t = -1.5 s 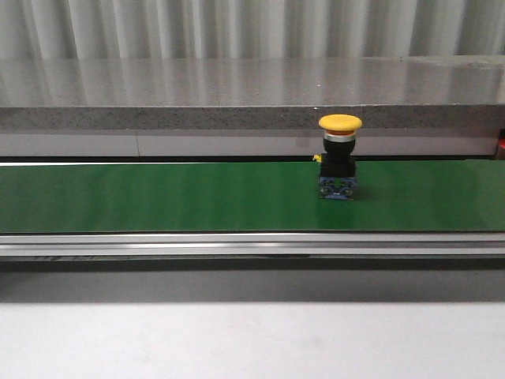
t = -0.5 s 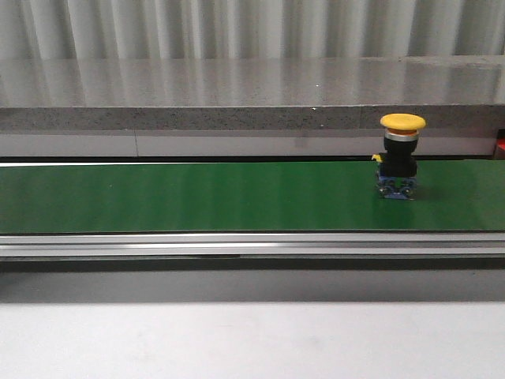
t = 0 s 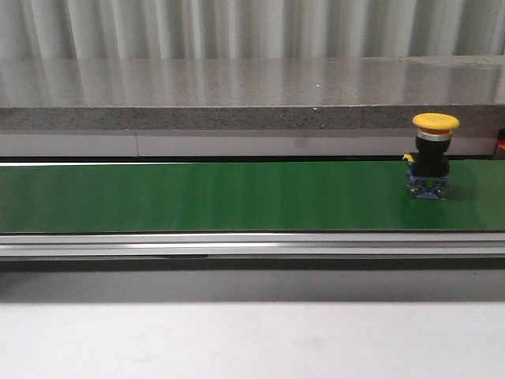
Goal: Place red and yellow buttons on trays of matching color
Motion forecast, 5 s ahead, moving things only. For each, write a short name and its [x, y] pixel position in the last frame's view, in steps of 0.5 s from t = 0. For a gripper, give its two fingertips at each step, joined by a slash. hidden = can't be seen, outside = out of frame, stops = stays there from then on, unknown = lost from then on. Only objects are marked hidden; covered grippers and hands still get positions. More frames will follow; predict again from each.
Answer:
yellow push button: [431, 156] [456, 155] [481, 154] [496, 154] hidden hidden hidden hidden hidden hidden hidden
robot's right gripper: outside outside [470, 148]/outside [476, 154]/[503, 156] outside outside stops

